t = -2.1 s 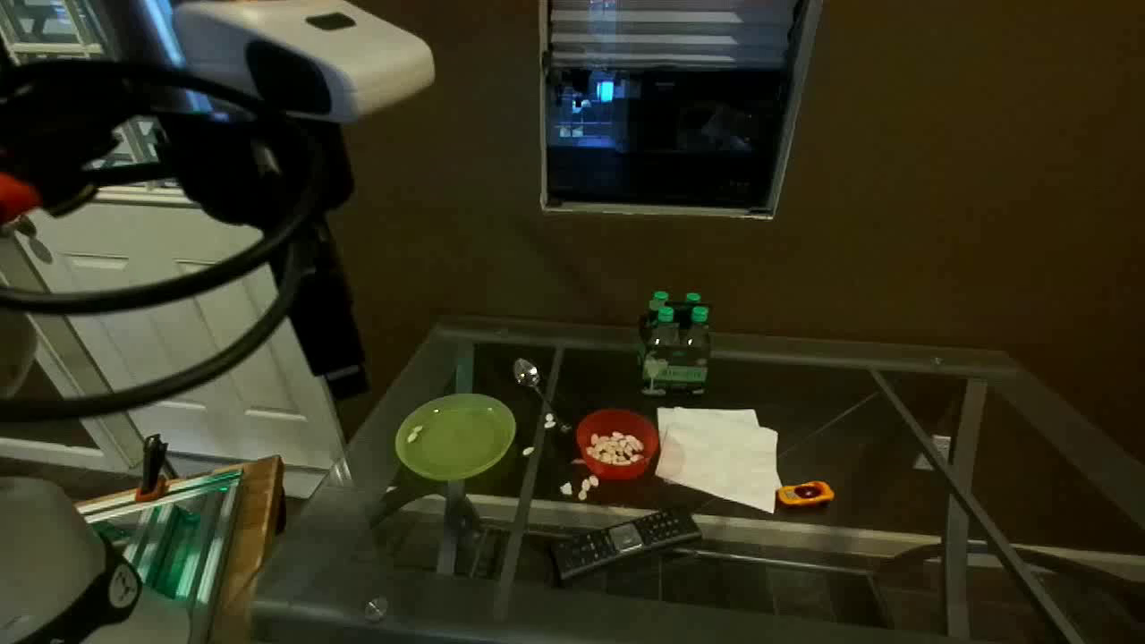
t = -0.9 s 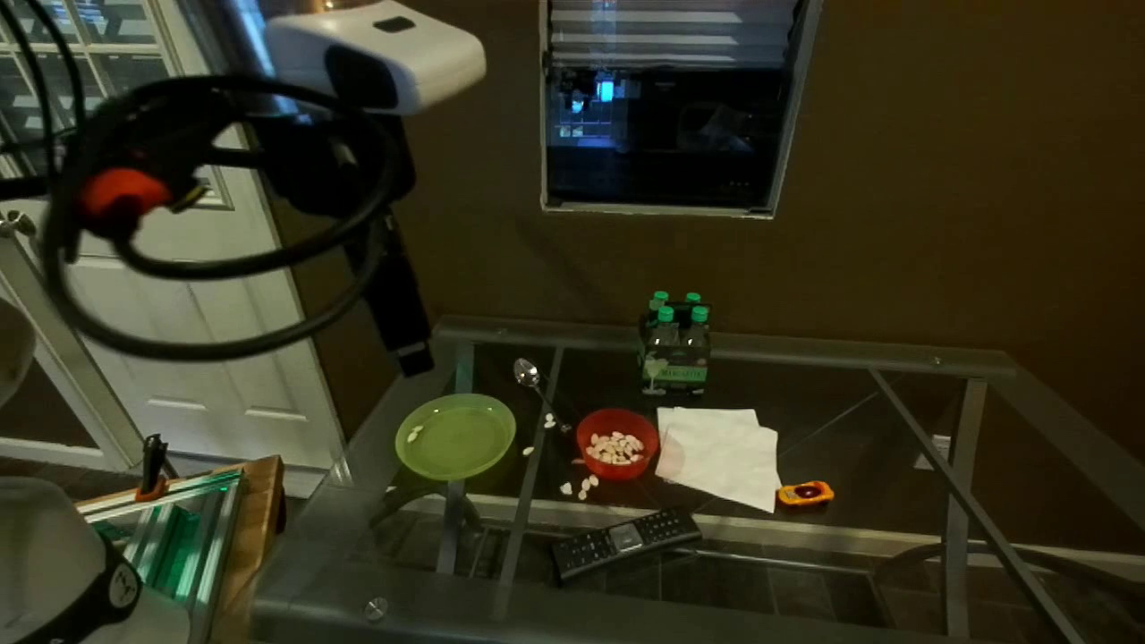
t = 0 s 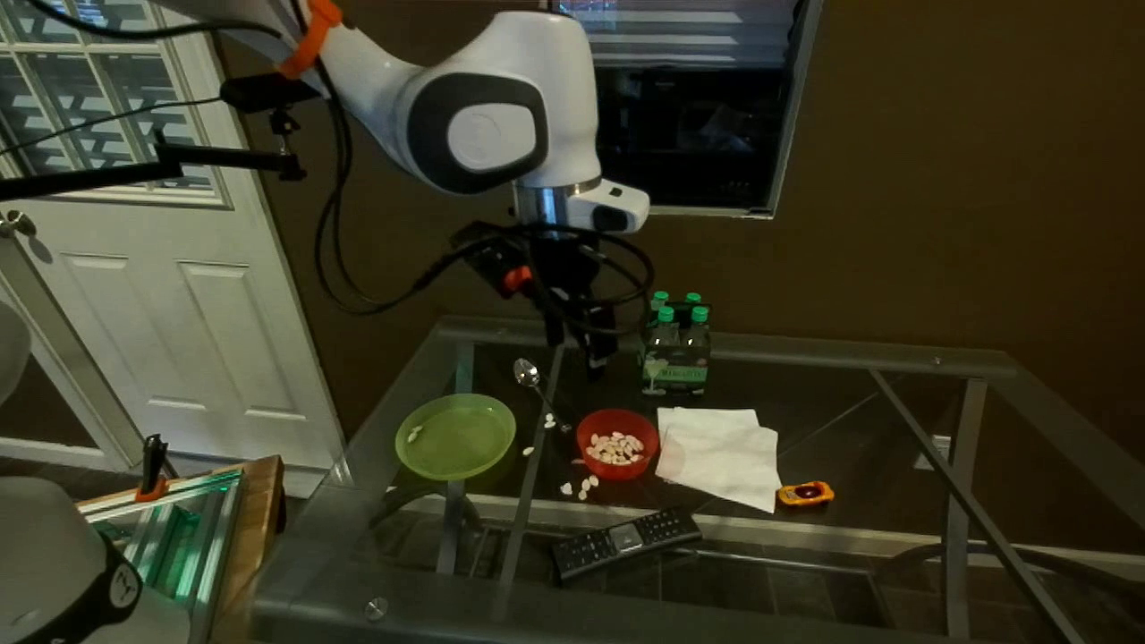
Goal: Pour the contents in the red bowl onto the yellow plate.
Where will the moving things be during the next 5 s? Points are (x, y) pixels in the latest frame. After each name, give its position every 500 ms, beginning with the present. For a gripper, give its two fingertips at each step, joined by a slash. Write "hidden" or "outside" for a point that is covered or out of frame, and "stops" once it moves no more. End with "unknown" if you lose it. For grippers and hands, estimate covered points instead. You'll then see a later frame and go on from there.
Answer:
red bowl: (615, 444) (615, 444) (615, 444) (615, 444) (615, 444) (616, 444) (617, 439) (602, 419) (535, 386) (487, 372) (451, 371)
pile of white beans: (615, 449) (615, 449) (615, 449) (615, 449) (615, 449) (615, 449) (615, 444) (600, 423) (532, 389) (483, 378) (448, 382)
gripper: (595, 379)/(559, 346) (600, 397)/(575, 364) (602, 398)/(581, 366) (600, 408)/(578, 376) (604, 427)/(576, 400) (610, 426)/(587, 407) (607, 430)/(600, 424) (596, 407)/(595, 406) (528, 365)/(528, 364) (459, 348)/(458, 347) (432, 343)/(431, 341)

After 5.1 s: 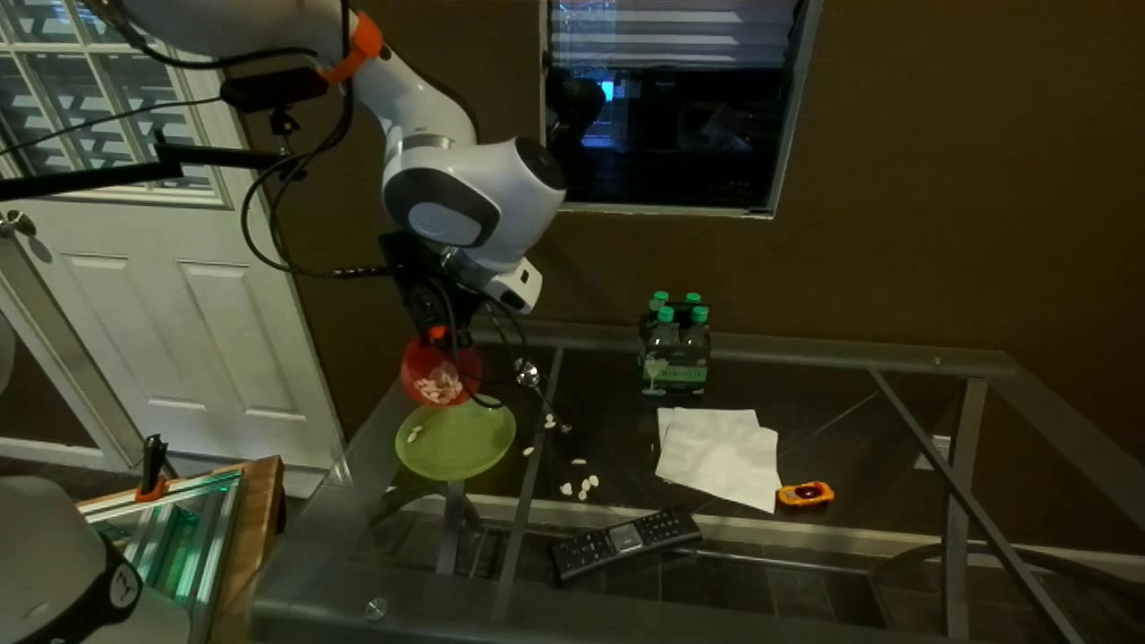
red bowl: (442, 370) (423, 377) (418, 378) (425, 381) (429, 375) (436, 367) (448, 357) (446, 342) (457, 341) (511, 378) (582, 401)
pile of white beans: (438, 383) (420, 391) (418, 395) (431, 408) (446, 429) (457, 441) stops
gripper: (426, 345)/(425, 344) (407, 345)/(406, 343) (404, 345)/(404, 343) (422, 347)/(422, 345) (428, 340)/(428, 338) (439, 337)/(439, 335) (450, 324)/(451, 321) (443, 302)/(443, 300) (440, 307)/(440, 305) (492, 354)/(491, 352) (558, 386)/(556, 385)

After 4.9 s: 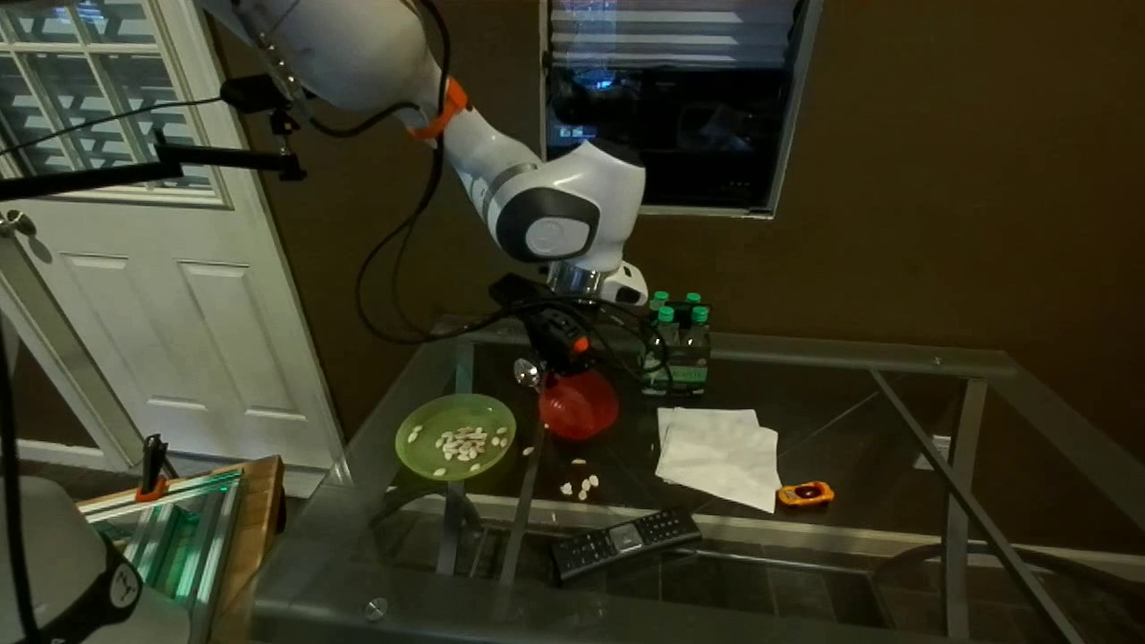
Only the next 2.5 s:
red bowl: (578, 404) (610, 382) (603, 378) (590, 384) stops
gripper: (550, 386)/(549, 384) (586, 377)/(584, 376) (581, 379)/(580, 379) (560, 379)/(559, 379) (567, 371)/(545, 371) (541, 324)/(504, 316)

